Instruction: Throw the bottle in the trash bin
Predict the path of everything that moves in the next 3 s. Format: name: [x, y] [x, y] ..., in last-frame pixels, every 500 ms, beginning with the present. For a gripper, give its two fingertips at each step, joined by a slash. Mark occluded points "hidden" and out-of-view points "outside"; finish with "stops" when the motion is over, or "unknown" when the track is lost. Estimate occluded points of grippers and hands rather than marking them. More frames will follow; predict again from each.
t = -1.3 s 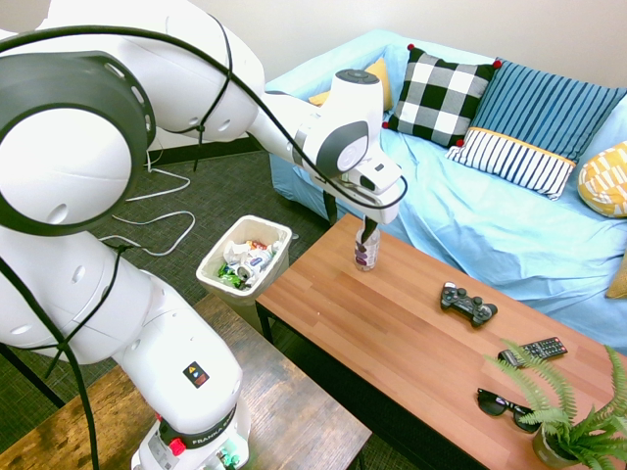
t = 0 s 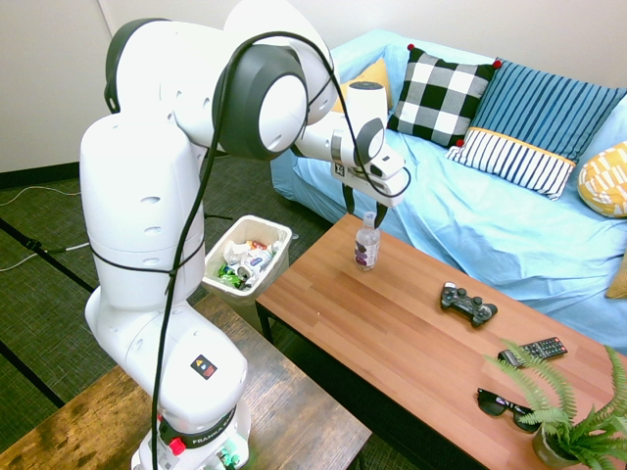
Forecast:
clear plastic bottle with purple label: [366, 244] [366, 244] [366, 244] [366, 244] [367, 239] [326, 204] [273, 205]
gripper: [377, 223]/[354, 209] [382, 225]/[360, 212] [384, 231]/[363, 218] [382, 228]/[364, 217] [376, 224]/[366, 218] [333, 178]/[325, 175] [263, 180]/[255, 178]

